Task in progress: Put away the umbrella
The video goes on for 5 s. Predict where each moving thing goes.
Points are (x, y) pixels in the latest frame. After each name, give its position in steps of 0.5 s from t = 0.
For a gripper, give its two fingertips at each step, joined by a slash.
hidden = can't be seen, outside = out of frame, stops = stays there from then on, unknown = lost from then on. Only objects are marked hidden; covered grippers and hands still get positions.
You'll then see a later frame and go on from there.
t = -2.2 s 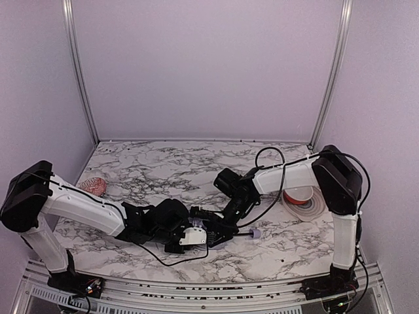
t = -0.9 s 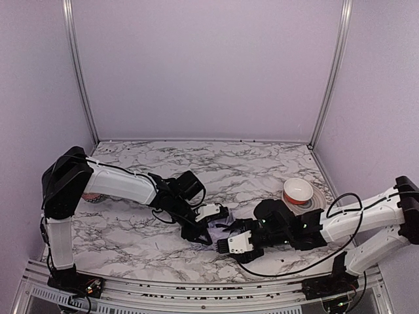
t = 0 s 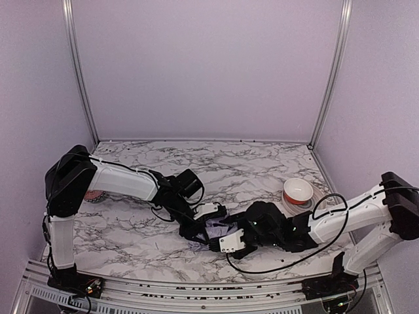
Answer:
lavender folding umbrella: (227, 234) (225, 234) (222, 226) (214, 222) (213, 223) (214, 226) (216, 228) (220, 228) stops
robot's left gripper: (205, 240)/(206, 246) (205, 241)/(205, 246) (198, 228)/(201, 247) (173, 205)/(181, 229) (184, 218)/(191, 243) (196, 217)/(195, 245) (203, 228)/(201, 240) stops
robot's right gripper: (225, 246)/(221, 222) (220, 245)/(217, 226) (216, 237)/(215, 229) (215, 232)/(215, 224) (213, 232)/(212, 225) (209, 236)/(209, 230) (215, 237)/(214, 228) (228, 231)/(226, 216) (223, 249)/(225, 220) (224, 242)/(227, 211) (217, 246)/(217, 218)

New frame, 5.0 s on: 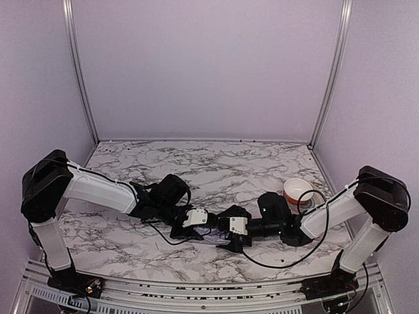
lavender folding umbrella: (221, 228) (221, 228) (220, 227) (221, 205) (224, 173) (222, 157) (220, 148) (222, 148) (222, 145) (225, 145) (229, 162)
robot's left gripper: (203, 230)/(201, 240) (203, 231)/(201, 240) (188, 213)/(193, 239) (177, 185)/(188, 215) (181, 177)/(191, 204) (197, 182)/(203, 204) (179, 157)/(192, 176) (196, 168)/(196, 168) (225, 167)/(225, 167) (218, 176)/(225, 185) (189, 200)/(193, 214)
robot's right gripper: (217, 246)/(218, 216) (217, 240)/(217, 231) (217, 235)/(218, 228) (224, 210)/(226, 202) (234, 172)/(236, 164) (231, 164)/(233, 155) (233, 153)/(236, 144) (232, 152)/(235, 144) (226, 153)/(230, 145) (236, 149)/(240, 141) (240, 161)/(243, 153)

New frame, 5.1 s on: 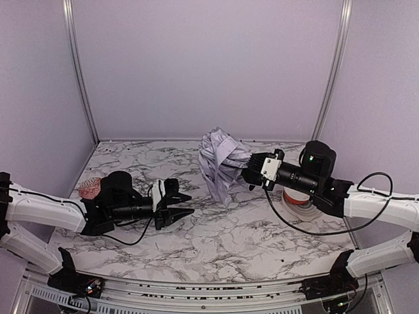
lavender folding umbrella: (229, 165) (228, 167) (229, 164) (228, 163) (228, 164) (228, 166) (231, 175) (231, 186) (227, 200) (223, 213) (219, 229)
robot's left gripper: (191, 199)/(194, 210) (211, 170)/(215, 183) (224, 179)/(227, 190) (220, 189)/(220, 207) (212, 190)/(212, 202) (213, 207)/(213, 207) (207, 204)/(207, 204) (208, 204)/(208, 204) (203, 200)/(203, 200) (206, 194)/(206, 194) (209, 197)/(209, 197)
robot's right gripper: (240, 163)/(243, 155) (237, 165)/(240, 157) (237, 167)/(239, 159) (238, 164)/(240, 156) (237, 165)/(239, 157) (240, 158)/(242, 150) (244, 175)/(244, 166) (241, 196)/(238, 187) (231, 212)/(228, 203) (238, 226)/(237, 217) (227, 242)/(224, 234)

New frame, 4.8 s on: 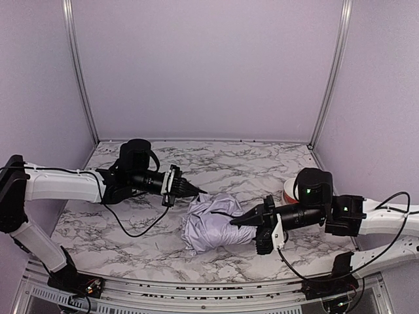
lavender folding umbrella: (221, 224) (216, 239) (220, 241) (221, 238) (218, 232) (219, 232) (222, 235) (225, 236) stops
robot's left gripper: (205, 192)/(205, 192) (211, 218)/(211, 218) (210, 232)/(210, 232) (207, 234)/(207, 234) (201, 225)/(201, 225) (205, 228)/(205, 228) (210, 235)/(210, 235) (213, 238)/(213, 238) (216, 241)/(216, 241) (215, 244)/(215, 244) (211, 240)/(211, 240)
robot's right gripper: (233, 235)/(231, 227) (220, 249)/(217, 241) (217, 245)/(216, 238) (217, 243)/(217, 238) (212, 232)/(213, 227) (216, 233)/(218, 228) (221, 243)/(224, 233) (223, 250)/(227, 226) (230, 257)/(233, 227) (223, 255)/(224, 226) (215, 243)/(215, 234)

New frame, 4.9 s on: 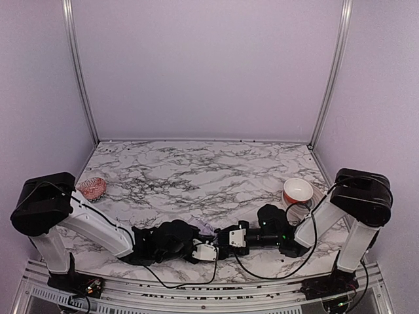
lavender folding umbrella: (225, 237) (226, 235) (224, 220) (223, 191) (223, 178) (223, 179) (219, 173) (224, 201) (227, 222) (227, 226) (227, 226)
robot's left gripper: (212, 240)/(212, 240) (198, 231)/(198, 243) (166, 203)/(172, 219) (182, 184)/(191, 207) (180, 180)/(187, 199) (192, 195)/(192, 204) (188, 190)/(188, 190) (203, 198)/(203, 198) (204, 215)/(204, 215) (205, 209)/(205, 209) (217, 213)/(217, 213)
robot's right gripper: (215, 243)/(215, 234) (215, 243)/(215, 234) (221, 226)/(222, 216) (221, 188)/(222, 179) (222, 182)/(223, 173) (222, 184)/(223, 175) (219, 178)/(220, 168) (217, 206)/(217, 197) (216, 226)/(217, 218) (220, 234)/(221, 224) (218, 233)/(220, 222)

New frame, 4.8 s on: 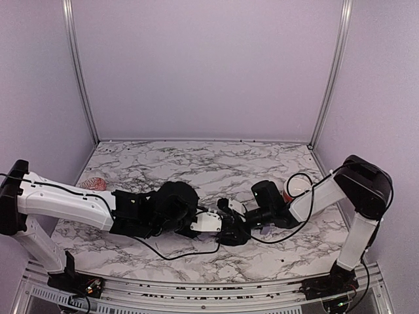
lavender folding umbrella: (227, 226) (227, 226) (227, 222) (227, 217) (225, 212) (227, 208) (229, 203) (231, 203) (232, 208) (232, 221) (229, 229)
robot's left gripper: (208, 210)/(208, 210) (215, 215)/(215, 215) (201, 229)/(201, 229) (210, 228)/(210, 228) (209, 220)/(209, 220) (211, 211)/(211, 211) (209, 204)/(211, 211) (191, 213)/(195, 228) (184, 194)/(190, 209) (207, 200)/(210, 229) (209, 221)/(208, 235)
robot's right gripper: (219, 234)/(220, 223) (219, 230)/(220, 224) (218, 218)/(220, 215) (218, 216)/(220, 216) (218, 209)/(220, 210) (220, 205)/(223, 206) (220, 200)/(222, 201) (224, 200)/(226, 201) (226, 210)/(228, 211) (222, 224)/(223, 224) (220, 231)/(221, 230)

